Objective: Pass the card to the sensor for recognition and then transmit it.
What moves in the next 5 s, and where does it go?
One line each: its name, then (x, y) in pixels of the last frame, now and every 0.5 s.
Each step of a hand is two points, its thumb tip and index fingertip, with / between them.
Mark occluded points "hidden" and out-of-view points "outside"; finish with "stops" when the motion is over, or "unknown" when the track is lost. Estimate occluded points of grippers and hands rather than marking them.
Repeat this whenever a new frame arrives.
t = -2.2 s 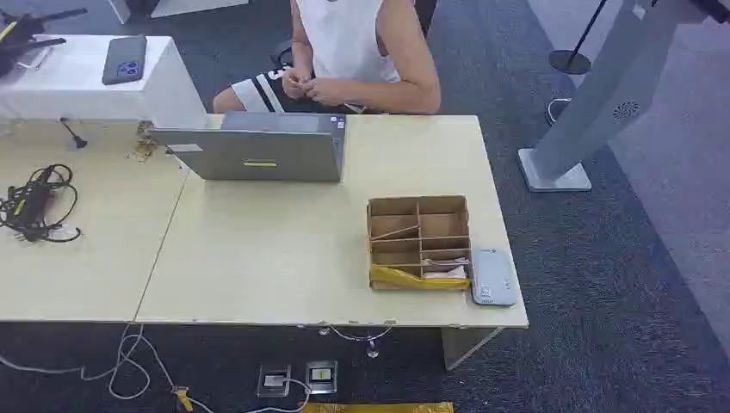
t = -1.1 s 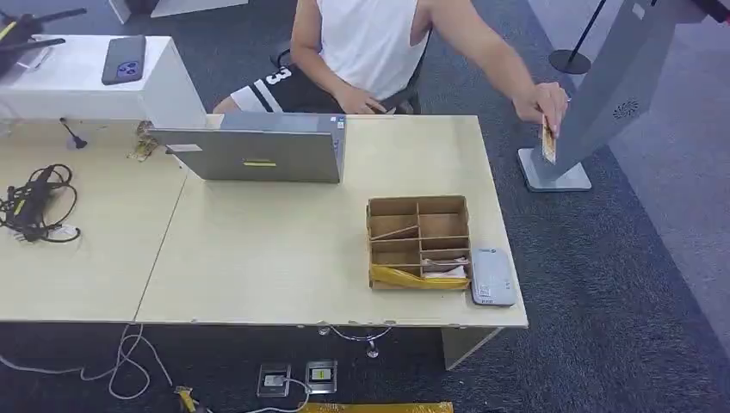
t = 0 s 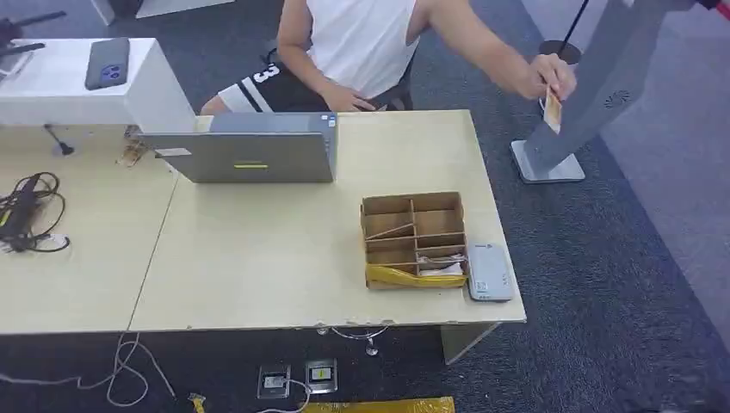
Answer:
yellow patterned card: (552, 111) (551, 117) (522, 124) (477, 160) (431, 195) (418, 186) (417, 181) (427, 182) (441, 184) (511, 191) (529, 224)
dark blue smartphone: (107, 64) (136, 58) (136, 58) (136, 58) (136, 58) (136, 58) (136, 58) (189, 39) (268, 9) (281, 18) (289, 9)
robot hand: outside (689, 227)/(727, 202) (636, 217)/(689, 129) (532, 212)/(558, 124) (428, 206)/(427, 119) (419, 194)/(415, 153) (420, 186)/(416, 172) (429, 187)/(426, 173) (444, 188)/(441, 175) (511, 194)/(516, 183) (528, 227)/(534, 216)
human hand on the left: (368, 99)/(374, 110) (386, 103)/(393, 113) (382, 103)/(390, 113) (380, 103)/(385, 113) (379, 103)/(380, 113) (339, 77)/(337, 82) (244, 11)/(229, 6) (219, 26)/(170, 22) (281, 6)/(257, 11) (278, 10)/(277, 26) (301, 8)/(282, 14)
human hand on the right: (542, 92)/(557, 92) (539, 101)/(550, 100) (504, 110)/(511, 105) (461, 141)/(464, 143) (419, 172)/(417, 181) (401, 150)/(397, 156) (387, 91)/(376, 90) (379, 93)/(371, 94) (372, 102)/(370, 110) (368, 112)/(370, 121) (365, 112)/(367, 122)

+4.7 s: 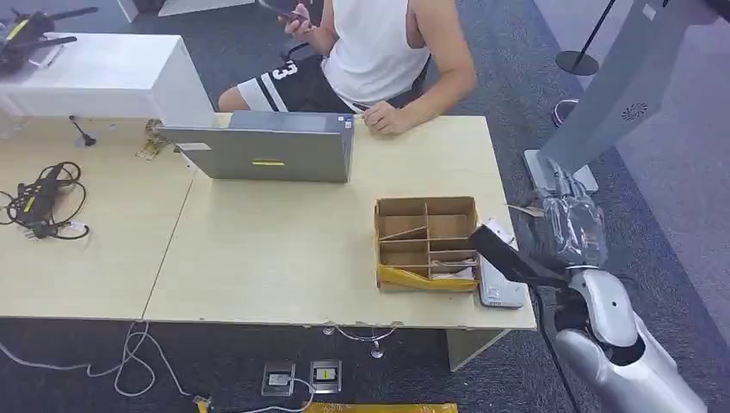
yellow patterned card: (527, 210) (530, 233) (509, 264) (507, 277) (504, 284) (509, 274) (520, 253) (544, 197) (536, 143) hidden hidden
dark blue smartphone: (282, 10) (293, 8) (291, 9) (288, 9) (287, 9) (285, 11) (286, 12) (287, 14) (287, 21) (290, 25) (296, 28)
robot hand: (524, 214)/(530, 203) (532, 236)/(536, 225) (516, 266)/(514, 254) (511, 280)/(510, 268) (506, 288)/(506, 275) (510, 278)/(510, 266) (520, 257)/(523, 245) (544, 202)/(547, 191) (539, 148)/(543, 135) (483, 131)/(484, 117) (393, 138)/(391, 124)
human hand on the right: (365, 112)/(366, 121) (365, 112)/(367, 122) (365, 112)/(367, 122) (365, 112)/(367, 122) (365, 112)/(367, 122) (365, 112)/(368, 122) (366, 112)/(368, 122) (366, 112)/(368, 122) (377, 100)/(375, 111) (387, 103)/(387, 116) (397, 118)/(403, 132)

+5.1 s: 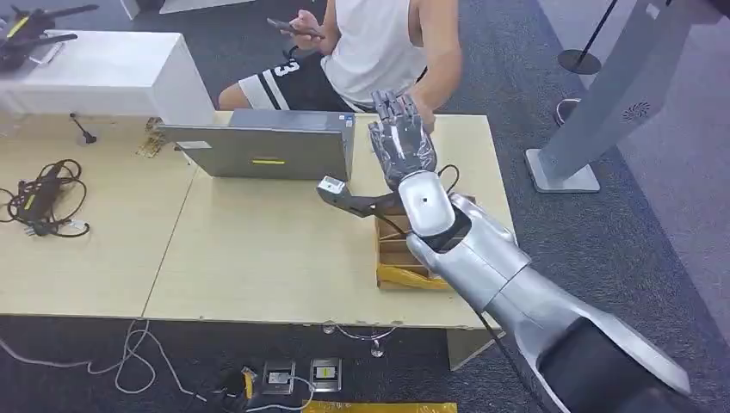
dark blue smartphone: (297, 29) (296, 33) (296, 37) (295, 41) (294, 49) (295, 60) (271, 98) (279, 105) stops
robot hand: (375, 139)/(372, 126) (384, 141)/(388, 102) (393, 143)/(405, 78) (401, 145)/(421, 54) (407, 214)/(412, 120) (415, 284)/(409, 188) (431, 294)/(430, 220) (436, 307)/(437, 243) (443, 286)/(451, 220) (443, 282)/(451, 214) (439, 287)/(447, 220)
human hand on the left: (297, 17)/(283, 31) (297, 21)/(282, 35) (297, 24)/(281, 40) (298, 27)/(281, 44) (297, 38)/(282, 52) (294, 50)/(284, 64) (274, 83)/(262, 97) (278, 92)/(268, 105) stops
human hand on the right: (399, 121)/(406, 135) (396, 113)/(400, 126) (393, 104)/(393, 116) (390, 96)/(387, 107) (321, 51)/(306, 67) (313, 55)/(292, 71) (290, 94)/(277, 107) (291, 99)/(284, 110) (293, 98)/(283, 110) (294, 95)/(284, 110) (296, 90)/(283, 109)

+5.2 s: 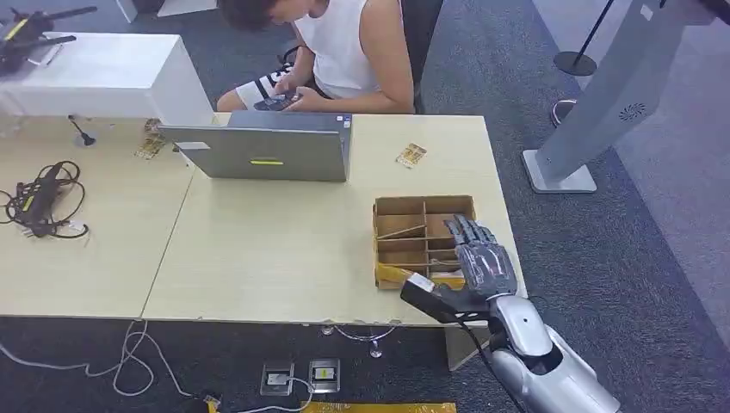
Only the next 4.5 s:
dark blue smartphone: (278, 102) (278, 100) (278, 100) (277, 100) (278, 100) (278, 101) (278, 102) (277, 102) (280, 93) (284, 86)
thin pale card: (451, 261) (451, 261) (451, 261) (451, 261) (450, 259) (452, 248) (462, 211) (472, 153) (441, 145) (401, 136)
robot hand: (438, 287)/(446, 221) (439, 289)/(448, 222) (443, 289)/(453, 223) (448, 284)/(457, 230) (454, 265)/(457, 248) (456, 251)/(457, 238) (469, 213)/(466, 201) (487, 154)/(480, 144) (450, 144)/(447, 132) (403, 132)/(406, 116)
human hand on the right: (297, 89)/(283, 108) (297, 89)/(281, 107) (296, 91)/(281, 107) (295, 93)/(281, 107) (294, 94)/(282, 107) (295, 90)/(283, 108) (293, 92)/(282, 108) (294, 96)/(281, 107) (341, 107)/(334, 122) (400, 124)/(399, 140)

